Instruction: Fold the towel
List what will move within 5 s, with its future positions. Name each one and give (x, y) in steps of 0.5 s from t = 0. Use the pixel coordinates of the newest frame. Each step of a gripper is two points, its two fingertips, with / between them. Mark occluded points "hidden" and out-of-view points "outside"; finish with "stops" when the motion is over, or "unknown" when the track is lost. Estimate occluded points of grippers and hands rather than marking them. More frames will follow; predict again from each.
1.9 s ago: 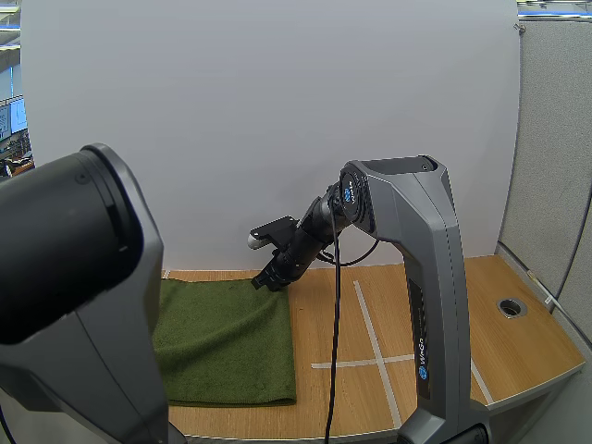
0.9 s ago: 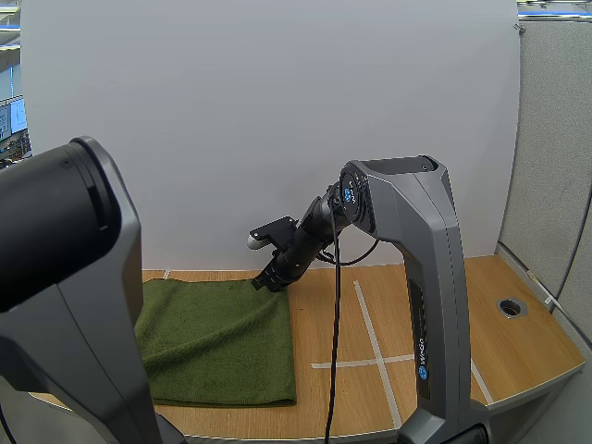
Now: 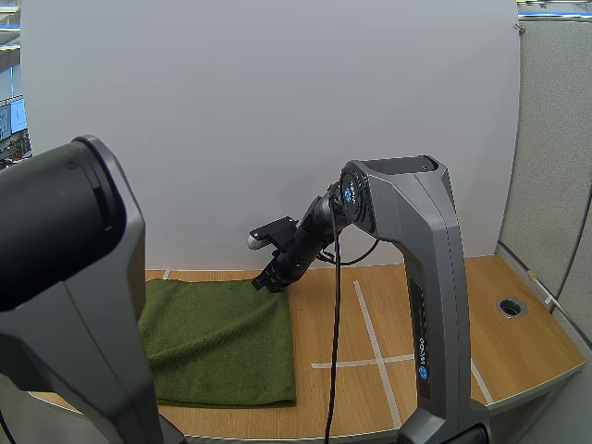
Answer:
robot's left gripper: (95, 361)/(95, 361) (77, 387)/(77, 387) (75, 365)/(75, 365) (77, 373)/(77, 373) (79, 277)/(79, 277) (114, 282)/(114, 282) (133, 284)/(133, 284) (141, 292)/(141, 292) (133, 289)/(133, 289) stops
robot's right gripper: (272, 289)/(272, 289) (272, 289)/(272, 289) (272, 290)/(272, 290) (272, 290)/(272, 290) (271, 291)/(271, 291) (272, 291)/(272, 291) (272, 291)/(272, 291) (272, 291)/(272, 291) (271, 291)/(271, 291) (260, 272)/(260, 272) (248, 338)/(248, 338)

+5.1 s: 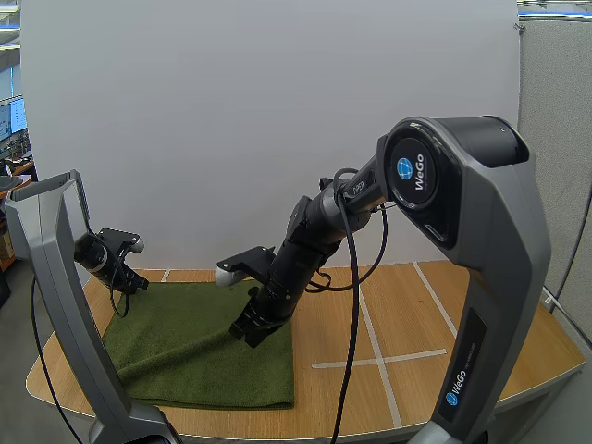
green towel: (202, 344) (202, 344) (203, 345) (203, 346) (204, 347) (204, 347) (204, 347) (204, 347) (204, 347) (204, 347) (236, 347)
robot's left gripper: (133, 289)/(133, 289) (132, 289)/(132, 289) (132, 289)/(132, 289) (131, 289)/(131, 289) (130, 287)/(130, 287) (119, 255)/(119, 255) (115, 256)/(115, 256) (111, 238)/(111, 238) (108, 229)/(108, 229) stops
robot's right gripper: (250, 342)/(250, 342) (262, 366)/(262, 366) (270, 371)/(270, 371) (272, 373)/(272, 373) (273, 371)/(273, 371) (308, 304)/(308, 304) (284, 322)/(309, 319) (278, 329)/(303, 328) (272, 332)/(296, 334) (279, 333)/(283, 334) (323, 322)/(324, 322)

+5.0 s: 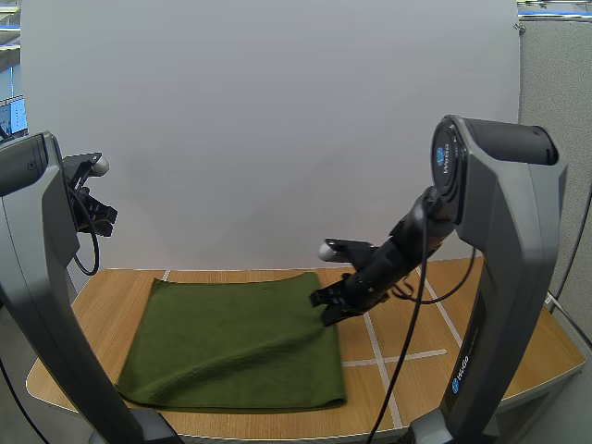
green towel: (236, 347) (294, 348) stops
robot's left gripper: (108, 230)/(108, 230) (108, 230)/(108, 230) (109, 230)/(109, 230) (129, 240)/(129, 240) (160, 242)/(160, 242) (185, 304)/(185, 304) (195, 332)/(195, 332) (195, 335)/(195, 335) stops
robot's right gripper: (323, 322)/(324, 322) (389, 321)/(390, 321) (385, 322)/(397, 321) (379, 291)/(411, 289) (376, 271)/(405, 273) (356, 269)/(383, 270) (359, 276)/(384, 277) (361, 279)/(387, 280) (369, 283)/(381, 283) (370, 283)/(377, 284) (370, 280)/(371, 280)

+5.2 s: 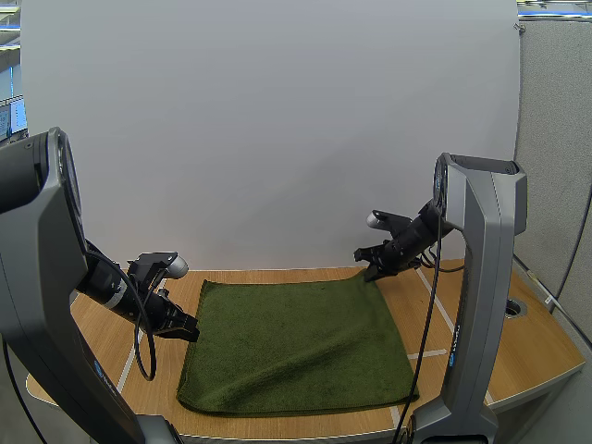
green towel: (295, 347) (296, 344) (294, 344) (288, 345) (278, 346) (267, 345) (262, 344) (259, 344) (249, 341) (242, 339) (239, 340)
robot's left gripper: (194, 336)/(194, 336) (194, 338)/(194, 338) (202, 374)/(202, 374) (196, 382)/(196, 382) (193, 392)/(193, 392) stops
robot's right gripper: (367, 276)/(367, 276) (348, 254)/(348, 254) (345, 254)/(346, 254) (324, 252)/(325, 252) (296, 256)/(297, 256) (260, 259)/(260, 259) (238, 259)/(238, 259) (222, 274)/(222, 274) (206, 257)/(206, 257) (176, 255)/(176, 255) (177, 271)/(177, 271)

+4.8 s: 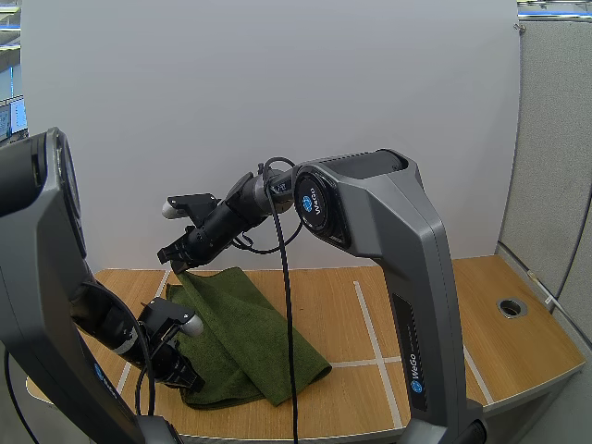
green towel: (240, 340) (238, 340) (235, 341) (235, 341) (235, 341) (235, 341) (235, 342) (241, 342) (248, 339) (258, 337) (266, 337)
robot's left gripper: (195, 389)/(195, 389) (195, 389)/(195, 389) (195, 389)/(195, 389) (195, 389)/(195, 389) (195, 389)/(195, 389) (195, 389)/(195, 389) (198, 390)/(198, 390) (198, 391)/(198, 391) (197, 390)/(197, 390) (195, 375)/(195, 375) (205, 363)/(214, 368)
robot's right gripper: (173, 265)/(173, 265) (172, 276)/(172, 275) (167, 284)/(168, 284) (163, 290)/(170, 288) (154, 273)/(181, 264) (204, 264)/(223, 260) (228, 276)/(228, 276) (235, 290)/(235, 290) (258, 289)/(258, 289) (292, 291)/(292, 291) (306, 291)/(306, 291)

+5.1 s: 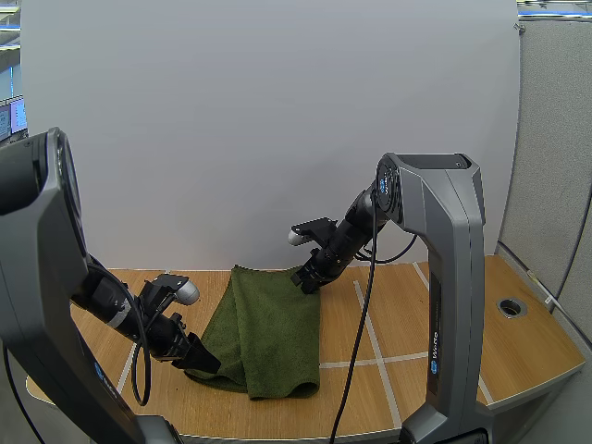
robot's left gripper: (203, 362)/(215, 369) (242, 368)/(257, 379) (238, 367)/(256, 378) (241, 381)/(259, 389) (244, 382)/(261, 389) (252, 386)/(253, 386) (247, 390)/(268, 394) (248, 389)/(270, 392) (253, 395)/(274, 397) stops

